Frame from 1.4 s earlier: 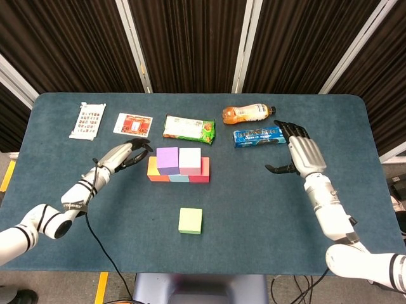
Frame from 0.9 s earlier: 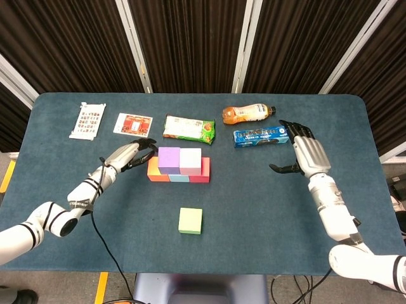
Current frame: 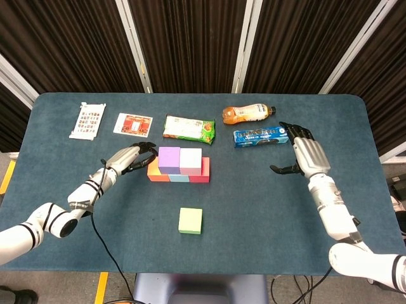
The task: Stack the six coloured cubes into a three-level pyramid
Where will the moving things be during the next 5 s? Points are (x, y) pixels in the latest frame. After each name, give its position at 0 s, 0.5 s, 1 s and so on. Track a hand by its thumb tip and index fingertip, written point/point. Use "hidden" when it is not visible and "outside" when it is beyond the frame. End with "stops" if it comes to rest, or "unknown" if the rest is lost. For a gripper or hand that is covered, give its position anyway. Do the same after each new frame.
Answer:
green cube: (190, 221) (190, 221) (190, 221) (190, 221) (188, 221) (192, 194) (189, 165) (181, 151) stops
left robot hand: (155, 155)/(157, 154) (139, 153)/(143, 149) (105, 165)/(109, 154) (98, 182)/(102, 165) (94, 182)/(98, 165) (97, 184)/(100, 167) (96, 185)/(99, 168) (92, 185)/(96, 169) stops
right robot hand: (270, 167)/(280, 123) (265, 182)/(270, 139) (238, 234)/(226, 192) (206, 241)/(197, 202) (192, 234)/(189, 206) (196, 208)/(190, 179) (193, 178)/(188, 149) (185, 162)/(182, 135) (182, 161)/(178, 135) stops

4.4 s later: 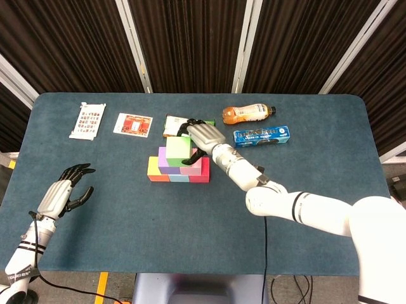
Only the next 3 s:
left robot hand: (93, 187)/(96, 170) (93, 188)/(96, 172) (93, 188)/(96, 172) (93, 189)/(96, 172) (89, 187)/(92, 169) (70, 198)/(64, 169) (67, 224)/(61, 193)
right robot hand: (182, 161)/(178, 136) (183, 161)/(178, 135) (181, 161)/(176, 135) (182, 163)/(177, 136) (185, 163)/(177, 125) (256, 167)/(257, 123) (325, 210)/(335, 168)

